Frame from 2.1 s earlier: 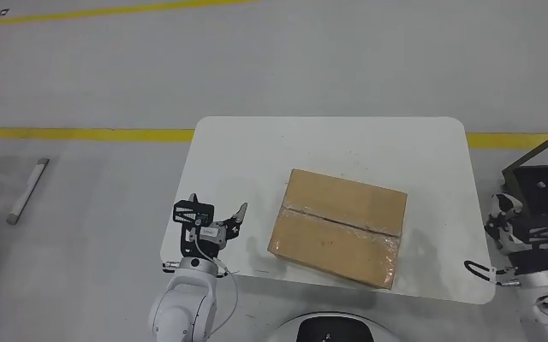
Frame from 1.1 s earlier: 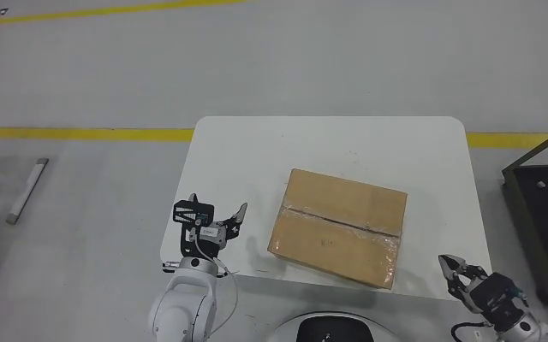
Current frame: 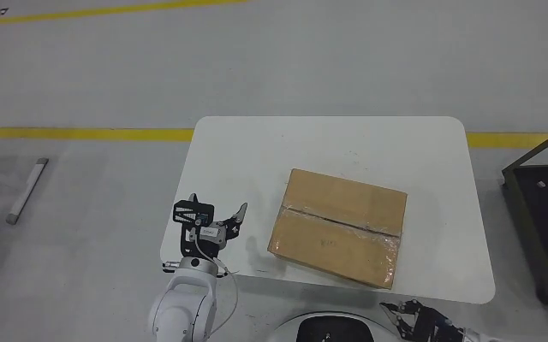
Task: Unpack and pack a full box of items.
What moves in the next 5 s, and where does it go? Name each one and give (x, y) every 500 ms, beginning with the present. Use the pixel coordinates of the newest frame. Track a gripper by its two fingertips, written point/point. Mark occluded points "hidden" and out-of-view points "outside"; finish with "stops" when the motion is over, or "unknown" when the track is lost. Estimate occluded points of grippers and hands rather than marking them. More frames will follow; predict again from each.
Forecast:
brown cardboard box: (338, 228) (341, 223) (343, 218) (341, 218) (324, 216) (313, 215) stops
clear packing tape strip: (340, 224) (342, 219) (344, 215) (342, 215) (326, 212) (317, 209) stops
robot's left gripper: (192, 197)/(249, 207) (192, 197)/(249, 207) (192, 197)/(249, 207) (192, 197)/(249, 207) (192, 197)/(249, 207) (192, 197)/(249, 207) (192, 197)/(249, 207) (192, 197)/(249, 207) (241, 177)/(304, 207) (276, 181)/(333, 223) (319, 186)/(371, 236)
robot's right gripper: (379, 304)/(380, 304) (377, 277)/(378, 277) (412, 263)/(412, 263) (420, 233)/(420, 233) (379, 238)/(379, 238) (409, 221)/(409, 221) (489, 225)/(489, 225) stops

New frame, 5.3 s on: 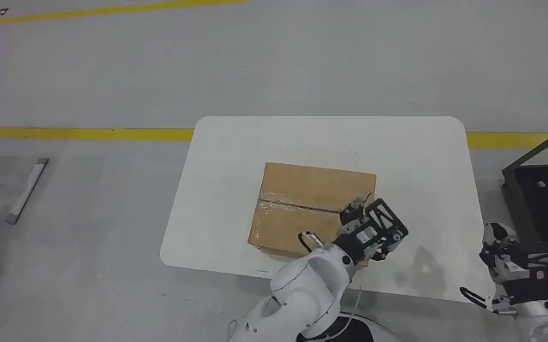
clear packing tape strip: (317, 209) (317, 209) (317, 209) (317, 209) (313, 207) (308, 205) (308, 205) (308, 205) (307, 205) (304, 204) (286, 203)
robot's left gripper: (359, 190)/(403, 243) (363, 195)/(406, 246) (360, 200)/(398, 246) (356, 203)/(383, 235) (355, 207)/(370, 225) (353, 204)/(367, 219) (350, 201)/(367, 219) (349, 205)/(367, 224) (345, 205)/(359, 219) (346, 210)/(347, 210) (308, 200)/(309, 200)

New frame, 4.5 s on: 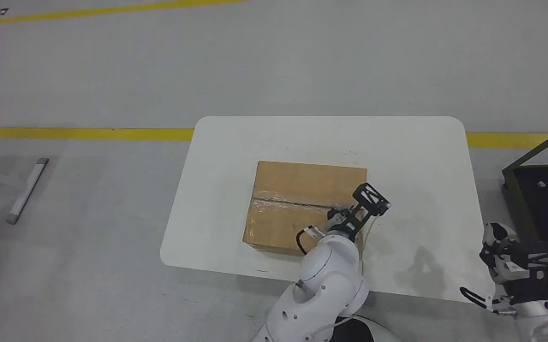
clear packing tape strip: (304, 204) (286, 203) (262, 200) (221, 193) (216, 193) (211, 193) (213, 193) (232, 192) (236, 192) stops
robot's left gripper: (346, 210)/(347, 210) (308, 200)/(309, 200) (240, 194)/(240, 194) (187, 186)/(188, 186) (163, 182)/(163, 182) (144, 191)/(150, 192) (106, 200)/(174, 200) (270, 174)/(309, 213) (297, 176)/(322, 219) (292, 172)/(314, 214) (295, 183)/(305, 205)

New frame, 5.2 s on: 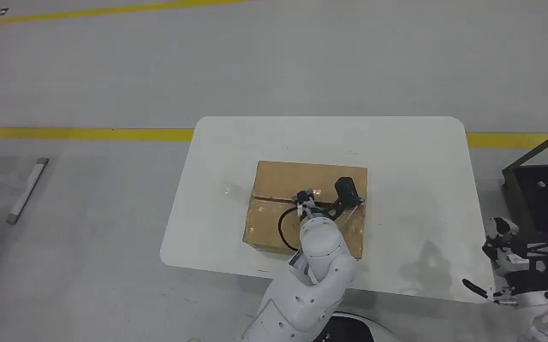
brown cardboard box: (307, 211) (325, 223) (329, 227) (332, 215) (332, 212) stops
clear packing tape strip: (236, 192) (246, 196) (252, 201) stops
robot's left gripper: (301, 193)/(302, 196) (320, 202)/(320, 203) (319, 161)/(333, 196) (319, 124)/(336, 170) (322, 122)/(338, 167) (325, 124)/(343, 168) (319, 145)/(349, 189) (302, 183)/(335, 233) (289, 188)/(325, 237) stops
robot's right gripper: (491, 219)/(492, 219) (490, 218)/(491, 218) (488, 219)/(488, 219) (491, 220)/(492, 220) (496, 220)/(497, 220) (496, 222)/(496, 222) (484, 221)/(485, 221) (426, 251)/(426, 251) (416, 265)/(417, 264) (396, 234)/(400, 226) (381, 238)/(387, 228)

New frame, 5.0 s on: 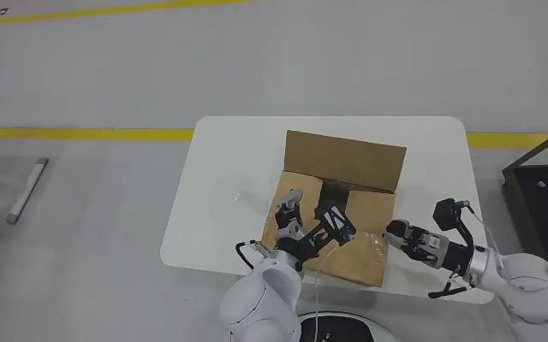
brown cardboard box: (331, 209) (332, 210) (332, 211) (332, 212) (333, 204) (333, 190) (333, 191) (333, 194) (335, 196) (335, 199) (336, 210)
robot's left gripper: (289, 188)/(325, 237) (289, 188)/(325, 237) (289, 188)/(325, 237) (289, 188)/(325, 237) (289, 188)/(325, 237) (289, 188)/(325, 237) (288, 180)/(332, 230) (298, 176)/(335, 227) (305, 183)/(337, 236) (311, 201)/(340, 255) (298, 205)/(331, 259)
robot's right gripper: (381, 238)/(387, 228) (374, 245)/(380, 235) (378, 251)/(380, 242) (370, 258)/(372, 250) (376, 240)/(376, 240) (392, 218)/(392, 218) (390, 229)/(390, 228) (390, 237)/(390, 236) (390, 257)/(408, 217) (421, 242)/(446, 196) (377, 255)/(377, 255)

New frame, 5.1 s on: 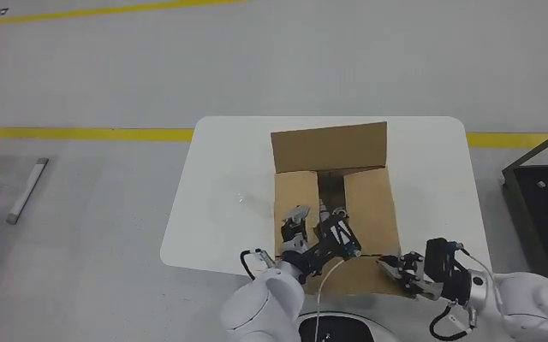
brown cardboard box: (336, 212) (336, 214) (336, 215) (334, 217) (328, 218) (328, 218) (327, 218) (326, 218) (325, 218) (334, 219) (343, 220)
robot's left gripper: (296, 204)/(329, 257) (296, 203)/(328, 256) (296, 203)/(328, 256) (296, 203)/(328, 256) (310, 199)/(337, 250) (296, 190)/(323, 233) (295, 190)/(322, 233) (291, 189)/(315, 227) (287, 191)/(301, 214) (297, 204)/(297, 204) (310, 202)/(311, 202)
robot's right gripper: (375, 261)/(376, 261) (370, 267)/(370, 266) (424, 219)/(424, 219) (390, 237)/(390, 236) (401, 232)/(401, 232) (414, 235)/(414, 235) (414, 237)/(414, 237) (416, 238)/(416, 238) (414, 236)/(414, 235) (412, 227)/(413, 227) (412, 220)/(412, 219)

